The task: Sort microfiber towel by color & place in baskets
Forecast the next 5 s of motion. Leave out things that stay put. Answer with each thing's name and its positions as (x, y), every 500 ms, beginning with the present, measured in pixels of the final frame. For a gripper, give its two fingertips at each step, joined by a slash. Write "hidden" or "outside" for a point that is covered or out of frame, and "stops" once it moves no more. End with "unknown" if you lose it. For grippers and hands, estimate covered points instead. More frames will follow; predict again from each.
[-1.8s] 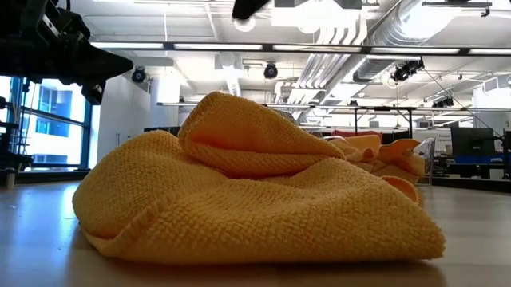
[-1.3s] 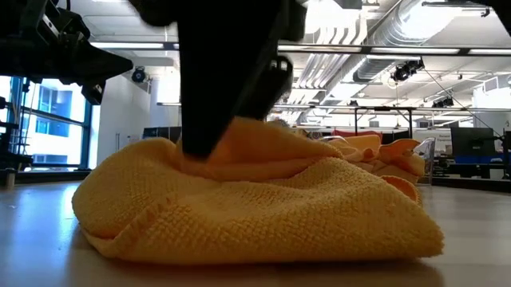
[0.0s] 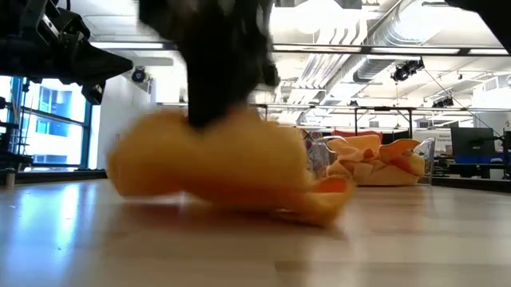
orange microfiber towel: (228, 166) (248, 44) (280, 58) (309, 71) (326, 80) (340, 81) (338, 90) (375, 97) (376, 134) (374, 146) (369, 139)
right gripper: (200, 129)/(212, 128) outside outside (304, 46)/(310, 45) (319, 59)/(323, 57) (332, 62)/(337, 60) (333, 70)/(339, 68) (369, 74)/(375, 73) (370, 124)/(376, 123) (365, 142)/(381, 143) (356, 132)/(383, 134)

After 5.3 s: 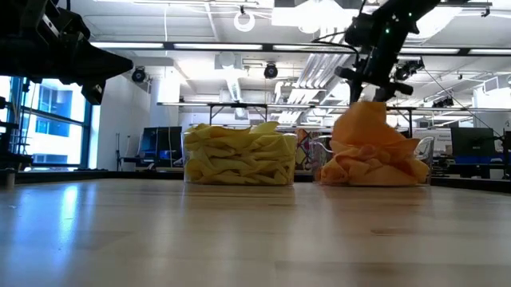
orange microfiber towel: (364, 127) (364, 141) (367, 158) (366, 154) (365, 150) stops
right gripper: (351, 108)/(374, 109) (351, 128)/(371, 130) (351, 161)/(374, 163) (342, 131)/(359, 131) (333, 100)/(344, 100) (323, 70)/(329, 69) (363, 90)/(367, 89) (389, 66)/(392, 68) (399, 63)/(401, 65) (402, 68)/(405, 70) (398, 70)/(400, 72)

